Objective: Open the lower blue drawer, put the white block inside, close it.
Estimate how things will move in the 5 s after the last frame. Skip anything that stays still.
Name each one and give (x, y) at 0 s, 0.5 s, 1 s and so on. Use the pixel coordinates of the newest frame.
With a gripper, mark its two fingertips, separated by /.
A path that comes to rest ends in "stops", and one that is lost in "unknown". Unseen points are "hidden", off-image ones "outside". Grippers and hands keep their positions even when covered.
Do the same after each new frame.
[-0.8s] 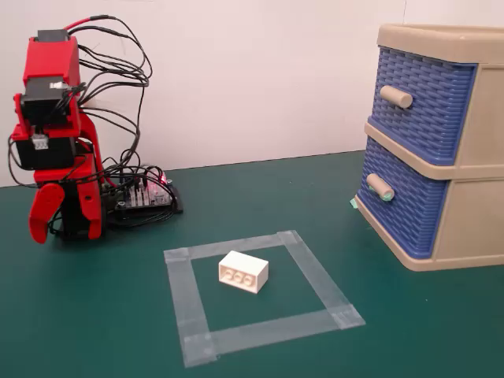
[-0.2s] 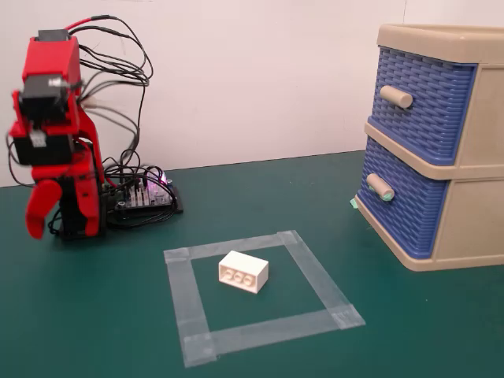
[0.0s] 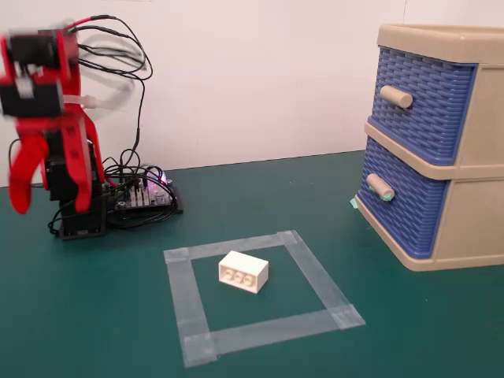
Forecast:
white block: (243, 272) (243, 272) (243, 272) (243, 272) (243, 272) (243, 272) (243, 272) (243, 272) (243, 272) (243, 274) (243, 261)
blue drawer with green-tipped handle: (435, 193) (435, 193) (435, 193) (435, 193) (434, 193) (422, 194) (380, 198) stops
red robot gripper: (20, 212)/(82, 210) (197, 202)/(243, 176) (306, 209)/(328, 168) (347, 204)/(359, 168) (379, 201)/(384, 170) (365, 201)/(372, 178) (301, 207)/(314, 183) (226, 226)/(259, 191) (214, 259)/(250, 237) (226, 282)/(257, 259) (229, 273)/(258, 251)

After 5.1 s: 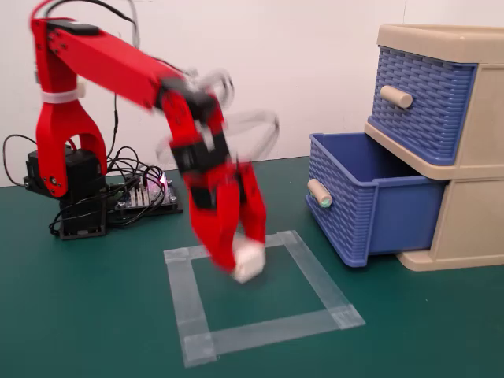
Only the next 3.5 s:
white block: (243, 258) (349, 116) hidden hidden hidden hidden hidden hidden
blue drawer with green-tipped handle: (380, 198) (380, 198) (380, 198) (380, 198) (413, 195) (435, 193) stops
red robot gripper: (229, 270)/(257, 247) (339, 128)/(363, 99) (305, 158)/(337, 140) (271, 187)/(311, 180) (315, 203)/(353, 188) (316, 178)/(358, 158) (0, 224)/(60, 225) (31, 247)/(86, 241)

